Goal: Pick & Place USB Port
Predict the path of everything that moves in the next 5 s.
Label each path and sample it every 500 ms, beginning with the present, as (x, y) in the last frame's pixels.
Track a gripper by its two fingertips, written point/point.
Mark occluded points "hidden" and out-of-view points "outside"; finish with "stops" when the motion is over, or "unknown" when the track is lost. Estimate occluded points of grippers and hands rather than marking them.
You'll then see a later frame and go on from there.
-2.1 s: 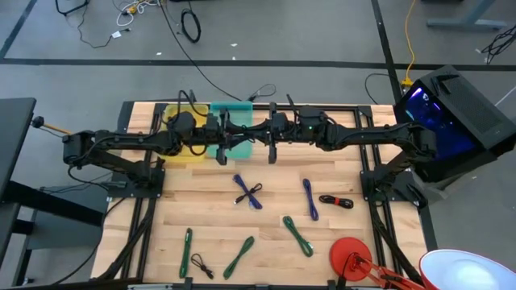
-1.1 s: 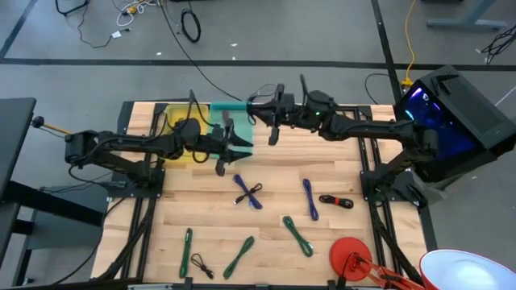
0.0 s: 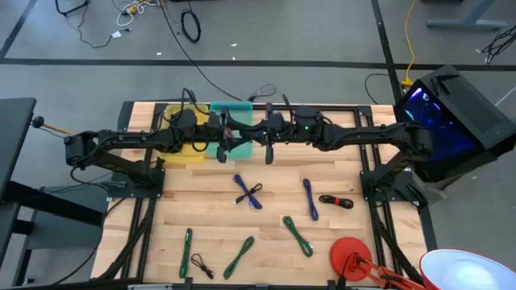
thin black USB cable: (244, 133) (241, 128) (234, 124) (185, 142) (186, 141) stops
robot's left gripper: (251, 128)/(251, 138) (251, 133)/(251, 134) (241, 124)/(241, 124) (190, 123)/(190, 123) (176, 131)/(177, 132) (180, 136)/(181, 137) (180, 138)/(182, 139) (195, 145)/(201, 152) (213, 164)/(215, 173) (215, 169)/(217, 179) (217, 170)/(219, 181)
robot's right gripper: (240, 132)/(240, 132) (239, 128)/(239, 128) (244, 124)/(245, 118) (251, 123)/(254, 115) (247, 149)/(248, 141) (245, 171)/(245, 161) (245, 177)/(245, 167) (247, 179)/(248, 170) (252, 186)/(253, 178) (256, 187)/(257, 178) (258, 191)/(259, 182)

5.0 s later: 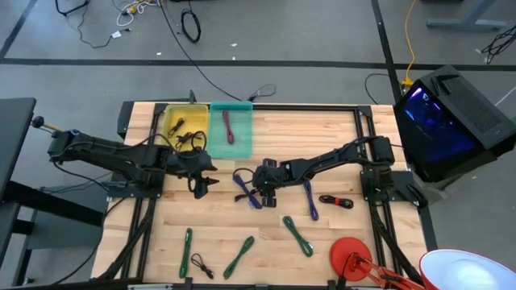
thin black USB cable: (248, 193) (248, 180) (242, 166) (237, 152) (231, 141) (224, 135) (218, 129) (211, 127) (205, 130) (198, 133) (196, 134)
robot's left gripper: (217, 170)/(219, 181) (217, 167)/(219, 178) (225, 161)/(228, 172) (231, 128)/(234, 142) (232, 132)/(232, 147) (236, 135)/(237, 148) (236, 133)/(236, 134) (196, 121)/(196, 121) (176, 122)/(176, 123) (185, 126)/(185, 126) (188, 127)/(189, 128)
robot's right gripper: (258, 191)/(259, 182) (261, 181)/(261, 181) (255, 157)/(255, 157) (243, 148)/(243, 148) (242, 145)/(242, 145) (236, 146)/(236, 145) (237, 146)/(238, 144) (242, 143)/(245, 136) (241, 146)/(243, 140) (240, 153)/(242, 147) (241, 157)/(242, 151)

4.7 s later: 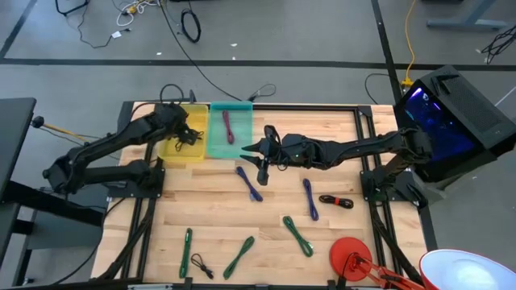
blue bundled cable: (249, 184) (249, 184) (249, 184) (249, 184) (249, 184) (249, 184) (249, 184) (249, 184) (247, 185) (242, 185) (237, 151)
robot's left gripper: (185, 125)/(185, 126) (187, 127)/(191, 130) (201, 145)/(206, 150) (206, 173)/(209, 180) (219, 176)/(221, 184) (219, 175)/(221, 184) (219, 172)/(221, 181) (218, 171)/(221, 181) (218, 171)/(221, 181) (220, 171)/(223, 180) (230, 164)/(232, 174)
robot's right gripper: (241, 156)/(242, 149) (241, 157)/(242, 151) (242, 158)/(244, 152) (247, 163)/(248, 157) (254, 182)/(256, 177) (254, 188)/(257, 184) (251, 182)/(254, 178) (249, 189)/(251, 185) (250, 193)/(252, 190) (249, 189)/(249, 189) (250, 152)/(250, 152)

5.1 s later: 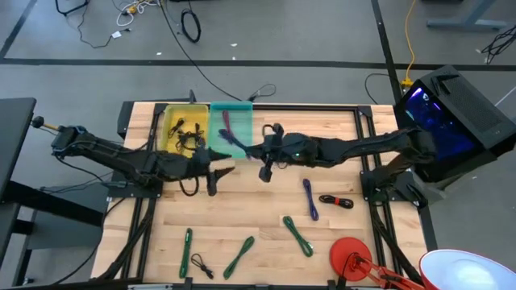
blue bundled cable: (236, 143) (233, 140) (231, 141) (230, 130) (223, 121) (225, 123) (227, 127) (229, 129) (240, 134) stops
robot's left gripper: (232, 156)/(235, 167) (235, 129)/(237, 140) (237, 136)/(237, 137) (236, 124)/(236, 124) (229, 113)/(229, 113) (230, 117)/(230, 117) (234, 122)/(234, 122) (232, 120)/(234, 122) (234, 111)/(240, 115) (243, 118)/(246, 125) (237, 158)/(237, 168)
robot's right gripper: (248, 149)/(248, 149) (244, 146)/(244, 146) (243, 148)/(243, 148) (247, 128)/(247, 127) (245, 154)/(246, 147) (242, 166)/(243, 160) (243, 167)/(244, 161) (243, 168)/(244, 162) (244, 168)/(245, 162) (258, 165)/(261, 159) (301, 179)/(305, 174)

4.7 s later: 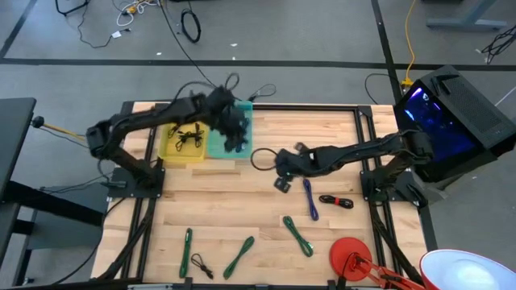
black cable with red strap: (336, 201) hidden hidden hidden hidden hidden hidden hidden (260, 202) stops
robot's left gripper: (246, 134)/(247, 142) (229, 170)/(229, 180) (220, 195)/(219, 206) (214, 202)/(212, 214) (213, 201)/(212, 213) (213, 201)/(212, 213) (214, 193)/(214, 205) (221, 176)/(222, 188) (241, 177)/(241, 189) (258, 194)/(254, 208) (262, 198)/(259, 208)
robot's right gripper: (278, 169)/(281, 164) (313, 186)/(317, 182) (330, 203)/(334, 199) (330, 208)/(334, 204) (329, 203)/(333, 198) (328, 201)/(331, 197) (310, 189)/(311, 189) (268, 192)/(268, 191) (257, 200)/(257, 199) stops

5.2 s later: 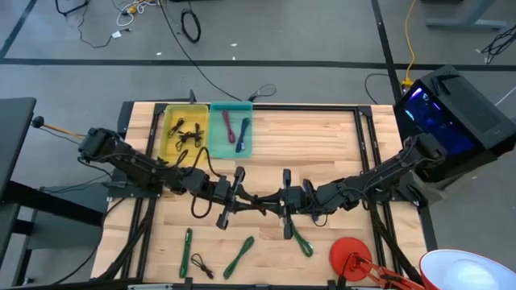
black cable with red strap: (259, 205) (248, 185) (217, 157) (192, 140) (181, 136) (184, 137) (192, 140) stops
robot's left gripper: (261, 203)/(261, 205) (261, 189)/(261, 191) (217, 155)/(218, 157) (184, 136)/(185, 137) (178, 137)/(179, 137) (175, 137)/(177, 137) (183, 136)/(184, 136) (181, 132)/(185, 133) (188, 136)/(199, 141) (186, 177)/(194, 183) (182, 205)/(190, 212)
robot's right gripper: (255, 201)/(255, 201) (260, 192)/(262, 182) (270, 203)/(272, 192) (267, 217)/(269, 207) (267, 219)/(268, 209) stops

